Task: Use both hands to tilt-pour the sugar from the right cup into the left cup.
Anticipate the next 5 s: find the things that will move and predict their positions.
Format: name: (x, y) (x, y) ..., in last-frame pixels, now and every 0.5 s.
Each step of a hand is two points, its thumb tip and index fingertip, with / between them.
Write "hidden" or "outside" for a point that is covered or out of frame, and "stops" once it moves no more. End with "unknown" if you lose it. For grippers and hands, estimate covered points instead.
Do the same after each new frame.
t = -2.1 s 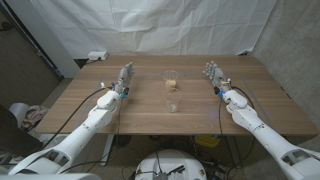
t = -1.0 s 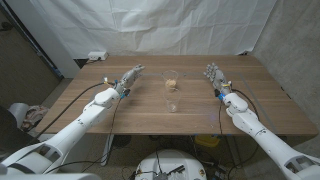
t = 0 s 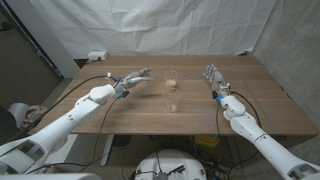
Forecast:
clear plastic cup: (172, 100) (172, 100) (172, 100) (172, 100) (172, 100) (172, 100) (172, 100) (173, 99) (172, 98) (168, 98) (164, 98)
left robot hand: (153, 79)/(150, 69) (152, 85)/(152, 74) (154, 92)/(158, 80) (158, 98)/(165, 84) (162, 102)/(169, 88) (165, 103)/(172, 89) (168, 106)/(175, 91) (171, 106)/(178, 92) (172, 104)/(177, 92) (168, 104)/(172, 91) (165, 104)/(168, 90)
right robot hand: (210, 69)/(213, 64) (208, 69)/(209, 64) (208, 69)/(210, 64) (210, 70)/(212, 64) (211, 70)/(213, 65) (212, 70)/(214, 65) (213, 69)/(214, 64) (213, 69)/(214, 64) (211, 69)/(213, 66) (204, 69)/(207, 68) (197, 69)/(202, 70)

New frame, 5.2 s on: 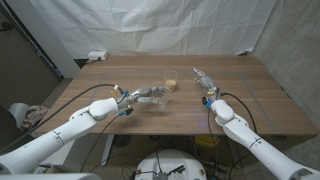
clear plastic cup: (162, 98) (156, 96) (150, 93) (146, 90) (144, 88) (142, 86) (142, 85) (142, 84) (142, 84) (143, 82) (145, 80)
left robot hand: (163, 103)/(166, 90) (158, 102)/(161, 88) (153, 99)/(154, 85) (150, 95)/(149, 82) (148, 93)/(148, 80) (146, 91)/(145, 78) (146, 89)/(144, 77) (146, 89)/(144, 77) (146, 89)/(144, 77) (147, 87)/(144, 75) (148, 85)/(146, 74)
right robot hand: (194, 69)/(199, 71) (187, 72)/(195, 71) (181, 76)/(191, 72) (175, 78)/(186, 72) (170, 80)/(183, 72) (166, 82)/(179, 73) (164, 83)/(177, 73) (164, 82)/(175, 72) (163, 80)/(173, 72) (165, 79)/(174, 72) (168, 78)/(176, 72)

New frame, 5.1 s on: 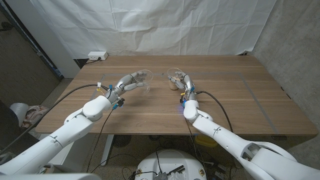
clear plastic cup: (145, 80) (146, 78) (151, 78) (156, 79) (160, 79) (162, 79) (163, 78) stops
clear plastic cup: (174, 78) (181, 77) (185, 76) (186, 74) (185, 72) (185, 72) (184, 71) stops
light brown sugar: (174, 84) (181, 83) (186, 81) (188, 79) (188, 77) (188, 75) stops
left robot hand: (148, 84)/(146, 73) (149, 82)/(147, 71) (153, 81)/(151, 71) (158, 80)/(158, 72) (163, 80)/(164, 73) (165, 79)/(165, 72) (166, 78)/(167, 71) stops
right robot hand: (169, 78)/(176, 73) (175, 76)/(183, 71) (178, 76)/(187, 69) (178, 76)/(188, 67) (178, 75)/(188, 65) (177, 75)/(187, 64) (177, 75)/(186, 63) (176, 75)/(184, 62) (176, 74)/(182, 61) (176, 74)/(184, 62) (177, 73)/(186, 62)

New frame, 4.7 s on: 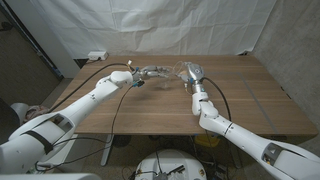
clear plastic cup: (183, 70) (185, 69) (186, 65) (185, 65) (184, 64) (183, 64) (182, 63) (180, 62) (179, 61) (180, 60) (182, 59)
light brown sugar: (187, 73) (189, 73) (190, 69) (188, 69) (187, 68) (186, 67) (184, 66) (182, 65) (180, 63) stops
right robot hand: (176, 75)/(185, 63) (177, 71)/(187, 61) (179, 68)/(189, 57) (177, 69)/(186, 57) (176, 69)/(184, 57) (176, 69)/(182, 56) (175, 69)/(180, 55) (174, 69)/(175, 55) (174, 68)/(173, 55) (174, 68)/(172, 54) (176, 66)/(175, 53)

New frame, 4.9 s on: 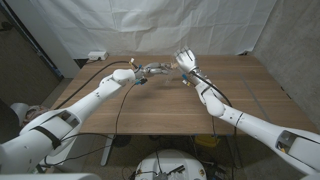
light brown sugar: (179, 63) (179, 63) (176, 66) (172, 71) (169, 74) (167, 76) stops

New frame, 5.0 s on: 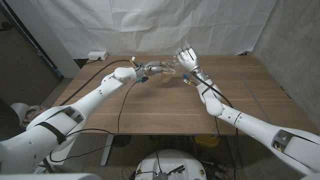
clear plastic cup: (169, 71) (170, 70) (169, 70) (168, 69) (167, 67) (165, 71) (163, 75) (161, 78) (161, 80) (161, 82) (161, 83)
clear plastic cup: (183, 56) (185, 55) (188, 56) (190, 59) (191, 61) (192, 66) (193, 70) (194, 75) (192, 78) (191, 82) (190, 84)
light brown sugar: (167, 76) (168, 76) (168, 75) (167, 74) (166, 72) (165, 76) (163, 80) (161, 84) (161, 85) (161, 87) (161, 88)
left robot hand: (173, 71)/(170, 64) (173, 71)/(171, 64) (173, 71)/(171, 63) (172, 70)/(170, 62) (171, 69)/(169, 61) (170, 71)/(165, 64) (168, 74)/(162, 68) (166, 76)/(159, 71) (166, 78)/(159, 73) (166, 79)/(158, 75) (166, 80)/(158, 76)
right robot hand: (178, 64)/(176, 51) (178, 62)/(181, 48) (180, 60)/(187, 48) (181, 60)/(190, 52) (183, 60)/(194, 55) (184, 64)/(195, 60) (186, 69)/(197, 65) (187, 73)/(198, 69) (186, 75)/(196, 72) (184, 78)/(195, 75) (183, 80)/(194, 77)

